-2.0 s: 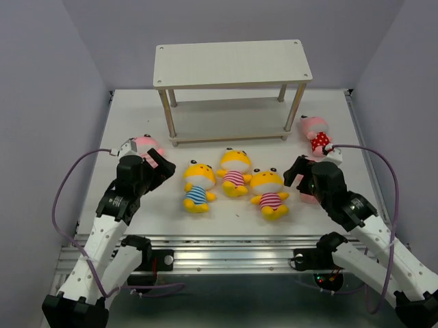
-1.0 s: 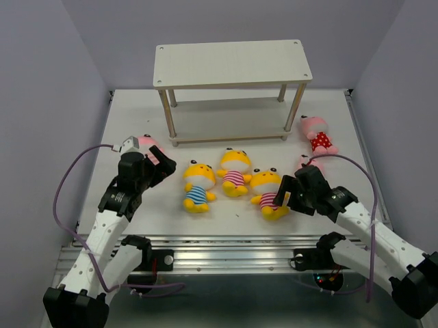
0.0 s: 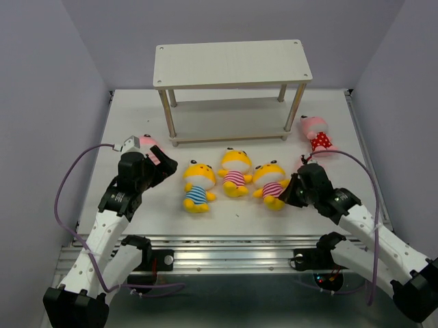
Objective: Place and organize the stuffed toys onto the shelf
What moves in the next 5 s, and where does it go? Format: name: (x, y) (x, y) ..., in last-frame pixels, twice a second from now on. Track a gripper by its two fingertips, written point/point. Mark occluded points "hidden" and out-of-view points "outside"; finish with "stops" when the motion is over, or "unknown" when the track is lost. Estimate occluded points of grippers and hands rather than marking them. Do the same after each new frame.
yellow plush with red-striped shirt: (271, 184) (272, 154) (268, 129) (269, 119) (266, 116) (266, 113) stops
robot's left gripper: (158, 173)/(176, 162) (158, 173)/(176, 162) (158, 173)/(176, 162) (156, 173)/(175, 162) (155, 173)/(173, 161) (155, 173)/(174, 162) (157, 174)/(175, 163) (157, 173)/(176, 162) (158, 173)/(176, 163) (160, 176)/(178, 165) (165, 182)/(182, 172)
robot's right gripper: (280, 197)/(280, 197) (280, 167)/(280, 167) (273, 144)/(273, 144) (275, 133)/(275, 134) (272, 130)/(272, 130) (271, 126)/(272, 126) (272, 124)/(276, 124) (270, 123)/(279, 125) (273, 117)/(290, 121) (261, 146)/(280, 147) (237, 188)/(255, 188)

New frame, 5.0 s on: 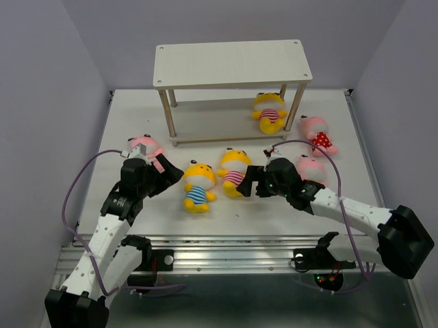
yellow plush with red-striped shirt: (235, 172) (235, 172) (234, 173) (233, 165) (231, 151) (229, 137) (226, 131) (224, 122) (227, 119) (229, 116) (231, 115)
robot's right gripper: (237, 188)/(255, 187) (237, 190)/(251, 191) (241, 190)/(242, 190) (242, 181)/(242, 181) (242, 163)/(242, 163) (237, 148)/(237, 148) (237, 139)/(237, 139) (235, 134)/(235, 134) (238, 129)/(238, 129) (243, 127)/(243, 127) (242, 127)/(242, 127)

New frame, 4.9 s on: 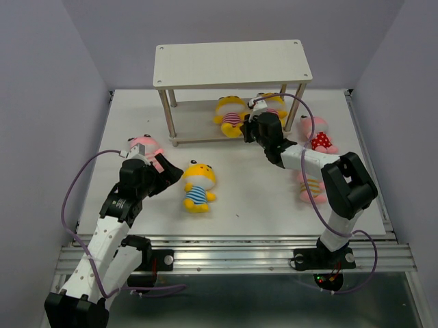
yellow plush with blue-striped shirt: (198, 187) (198, 187) (198, 187) (198, 187) (198, 187) (198, 187) (198, 187) (197, 187) (198, 185) (197, 164) (198, 138)
robot's left gripper: (164, 181)/(182, 171) (164, 181)/(182, 171) (164, 181)/(182, 171) (164, 185)/(181, 174) (175, 205)/(194, 196) (179, 203)/(194, 197) (183, 203)/(194, 199) (183, 206)/(194, 203) (189, 204)/(189, 204) (195, 178)/(195, 178) (196, 156)/(196, 156)
robot's right gripper: (242, 127)/(242, 127) (241, 126)/(245, 125) (239, 126)/(250, 123) (240, 136)/(260, 130) (255, 161)/(276, 157) (269, 165)/(292, 165) (272, 165)/(295, 165) (273, 164)/(297, 165) (275, 165)/(298, 166) (277, 163)/(301, 164) (280, 163)/(303, 165)

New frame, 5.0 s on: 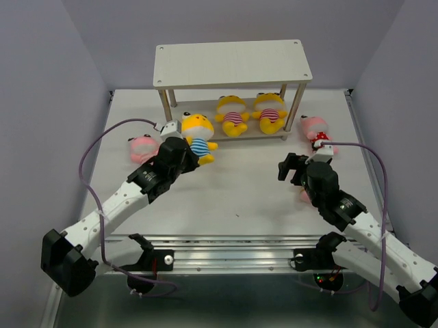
yellow plush with blue-striped shirt: (198, 138) (195, 124) (195, 117) (195, 117) (194, 118) (194, 118) (194, 118) (194, 115) stops
robot's left gripper: (196, 156)/(196, 156) (192, 142)/(192, 142) (195, 132)/(195, 132) (196, 133)/(196, 133) (194, 134)/(194, 134) (194, 133)/(194, 133) (194, 132)/(194, 132) (193, 128)/(193, 128) (193, 128)/(194, 128) (190, 128)/(196, 126) (184, 130)/(195, 126)

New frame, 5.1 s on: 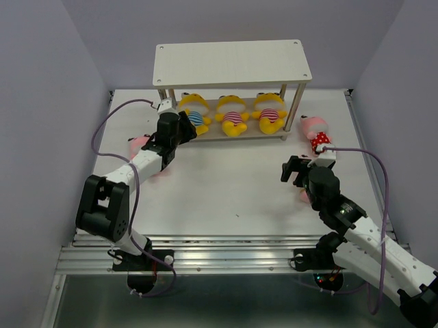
pink plush with orange-striped shirt: (311, 180) (311, 180) (311, 180) (311, 180) (311, 180) (310, 180) (306, 176) (298, 144) (287, 88) (280, 61) (280, 60)
robot's left gripper: (183, 131)/(194, 127) (171, 142)/(190, 134) (157, 166)/(175, 154) stops
robot's right gripper: (283, 164)/(308, 165) (283, 164)/(307, 166) (292, 173)/(315, 182) (294, 184)/(317, 194) (295, 185)/(317, 194) (300, 190)/(314, 196) (306, 192)/(306, 192) (301, 161)/(301, 161) (295, 109)/(295, 109) (285, 82)/(285, 82) (282, 78)/(284, 78)

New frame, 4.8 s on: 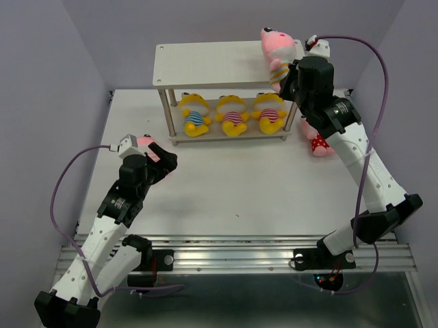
robot's left gripper: (157, 166)/(175, 155) (157, 166)/(175, 155) (157, 166)/(175, 155) (157, 166)/(175, 155) (156, 166)/(174, 155) (156, 168)/(174, 156) (157, 172)/(175, 160) stops
robot's right gripper: (284, 81)/(285, 81) (280, 74)/(285, 75) (280, 67)/(287, 69) (278, 62)/(291, 65) (272, 61)/(294, 65) (293, 78)/(321, 83) (297, 141)/(322, 148) (308, 154)/(330, 162) (310, 148)/(331, 153) (314, 151)/(323, 153) (317, 154)/(318, 154)

